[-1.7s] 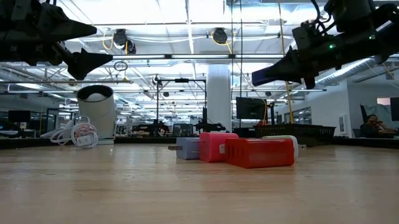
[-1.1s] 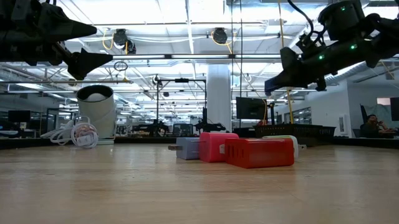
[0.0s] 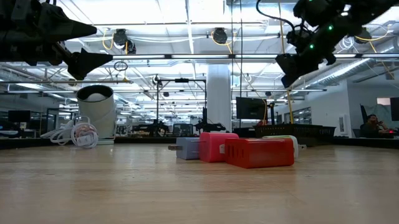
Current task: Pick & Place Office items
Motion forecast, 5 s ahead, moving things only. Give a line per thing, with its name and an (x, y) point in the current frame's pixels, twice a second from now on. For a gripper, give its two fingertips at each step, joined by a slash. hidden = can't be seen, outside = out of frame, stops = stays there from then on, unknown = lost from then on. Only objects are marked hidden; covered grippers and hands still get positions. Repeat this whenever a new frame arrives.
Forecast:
dark blue charger: (287, 80) (298, 101) (308, 122) hidden hidden hidden hidden hidden hidden hidden hidden
robot's left gripper: (114, 57)/(97, 31) (114, 57)/(97, 31) (114, 57)/(97, 31) (114, 57)/(97, 31) (114, 57)/(97, 31) (114, 57)/(97, 31) (114, 57)/(97, 31) (114, 57)/(97, 31) (114, 57)/(97, 31) (114, 57)/(97, 31) (114, 46)/(100, 13)
robot's right gripper: (291, 80)/(294, 79) (308, 107)/(310, 105) (311, 124)/(314, 123) (311, 126)/(314, 124) (309, 127)/(315, 124) (297, 130)/(304, 128) (263, 110)/(269, 112) (250, 92)/(254, 95) (261, 89)/(260, 94) (288, 30)/(280, 39) (295, 25)/(286, 34)

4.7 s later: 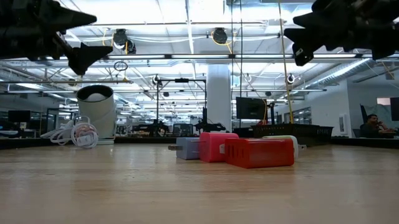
robot's left gripper: (114, 48)/(97, 20) (118, 63)/(108, 28) (157, 96)/(163, 77) (191, 131)/(204, 132) (159, 134)/(182, 138) (165, 132)/(177, 137) (181, 133)/(175, 145) (175, 137)/(188, 135) (181, 140)/(180, 147) (176, 151)/(181, 153) (172, 158)/(183, 149)
robot's right gripper: (294, 24)/(286, 33) (295, 25)/(286, 34) (286, 33)/(280, 40) (286, 34)/(280, 41) (286, 37)/(280, 45) stops

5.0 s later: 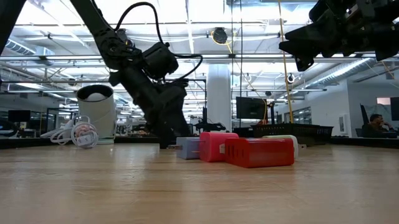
black charger: (171, 145) (172, 145) (172, 145) (172, 145) (174, 145) (178, 142) (185, 127) (208, 80) (223, 63) stops
robot's left gripper: (172, 158)/(183, 149) (173, 157)/(181, 145) (173, 154)/(170, 161) (164, 158)/(164, 163) (164, 160)/(164, 163) (173, 156)/(174, 158) (182, 125)/(183, 131) (204, 78)/(206, 85) (218, 60)/(220, 68) (224, 57)/(227, 66) (223, 60)/(226, 69)
robot's right gripper: (286, 40)/(280, 47) (286, 40)/(280, 48) (287, 43)/(281, 50) (287, 43)/(281, 50) (287, 43)/(281, 50) (287, 43)/(281, 50) (287, 43)/(281, 51) (269, 59)/(265, 66) (254, 52)/(252, 66) (240, 59)/(239, 74) (228, 59)/(227, 74)

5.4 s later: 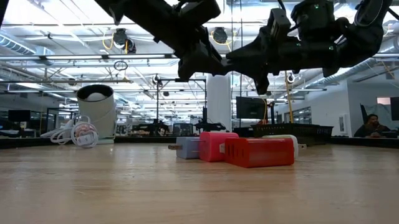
black charger: (227, 65) (230, 61) (233, 58) (237, 54) (245, 43) (245, 44) (245, 48) (245, 49) (253, 78) (267, 98) (291, 105)
robot's left gripper: (224, 62)/(227, 71) (219, 36)/(223, 42) (196, 24)/(199, 22) (161, 12)/(159, 4) (125, 18)/(120, 10) (108, 41)/(103, 33) (105, 53)/(98, 43) (103, 58)/(96, 48) stops
robot's right gripper: (226, 60)/(225, 67) (228, 61)/(228, 65) (234, 57)/(233, 61) (238, 46)/(236, 50) (247, 39)/(246, 43) (247, 41)/(245, 45) (247, 46)/(245, 50) (247, 46)/(245, 50) (247, 55)/(246, 59) (271, 92)/(273, 93) (296, 103)/(299, 102)

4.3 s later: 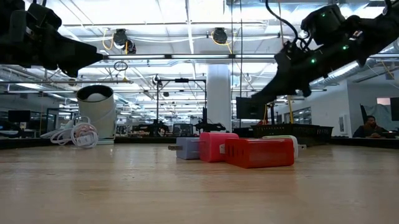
black charger: (259, 100) (280, 99) (304, 113) (313, 123) hidden hidden hidden hidden hidden hidden hidden
green and white charger: (280, 147) (280, 147) (280, 147) (280, 147) (280, 147) (280, 147) (280, 147) (280, 147) (279, 147) (274, 147) (262, 135)
red multi-port charger: (259, 153) (259, 153) (259, 153) (259, 153) (259, 153) (259, 153) (259, 153) (259, 153) (259, 153) (267, 154) (274, 155)
robot's right gripper: (263, 94)/(265, 96) (286, 95)/(288, 94) (304, 110)/(307, 109) (312, 119)/(315, 118) (308, 120)/(312, 118) (290, 121)/(298, 121) (240, 74)/(241, 82) (266, 35)/(246, 53) (290, 134)/(268, 133) (281, 160)/(266, 154) (267, 155)/(260, 151)

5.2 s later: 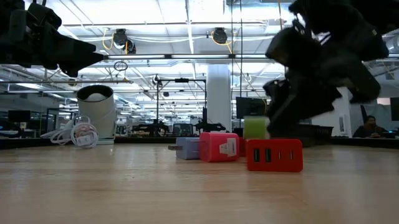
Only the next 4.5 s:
green and white charger: (257, 128) (247, 67) (264, 95) hidden hidden hidden hidden hidden hidden hidden
robot's right gripper: (262, 137)/(256, 135) (254, 70)/(253, 74) (269, 91)/(271, 94) (287, 115)/(291, 116) (291, 133)/(294, 133) (286, 134)/(290, 133) (274, 129)/(278, 128) (261, 85)/(264, 89) (273, 13)/(262, 26) (317, 9)/(300, 24)

